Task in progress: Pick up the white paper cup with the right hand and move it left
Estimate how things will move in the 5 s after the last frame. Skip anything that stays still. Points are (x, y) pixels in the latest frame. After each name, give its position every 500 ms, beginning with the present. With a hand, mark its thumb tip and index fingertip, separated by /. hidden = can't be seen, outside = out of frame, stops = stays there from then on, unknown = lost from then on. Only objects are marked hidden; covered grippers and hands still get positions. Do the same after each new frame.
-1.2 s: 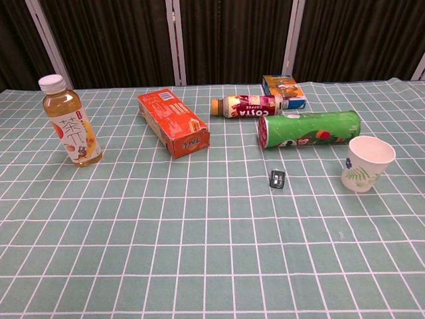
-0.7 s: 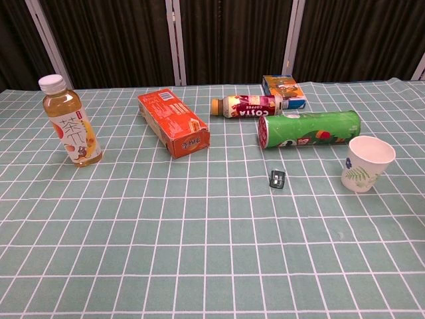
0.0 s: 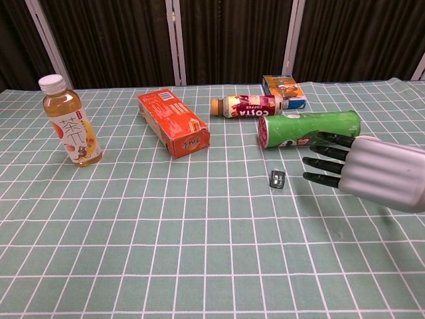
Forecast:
white paper cup with leaf print: (366, 164) (367, 163) (369, 163) (351, 161) (360, 181) (360, 185) (361, 186) (362, 187) (365, 188) (362, 185) (340, 158)
five-fingered robot hand: (384, 203)/(303, 175) (397, 188)/(325, 160) (384, 178)/(331, 158) (358, 179)/(317, 139) (366, 200)/(325, 161) (392, 208)/(325, 154) (391, 207)/(306, 172) (386, 212)/(308, 181) (377, 212)/(315, 186) (362, 206)/(314, 181) (333, 178)/(298, 150)

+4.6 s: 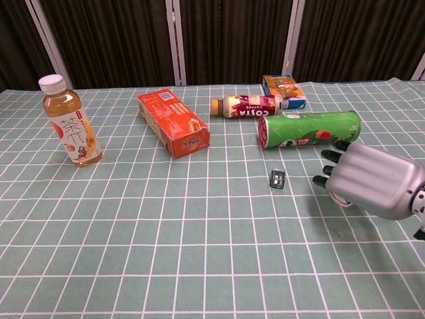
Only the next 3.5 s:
white paper cup with leaf print: (361, 184) (334, 151) (303, 139) (274, 147) (270, 156) (285, 166) stops
five-fingered robot hand: (359, 205)/(313, 179) (327, 172)/(294, 143) (290, 150)/(272, 121) (258, 150)/(248, 122) (254, 158)/(244, 131) (264, 169)/(251, 120) (300, 167)/(278, 91) outside

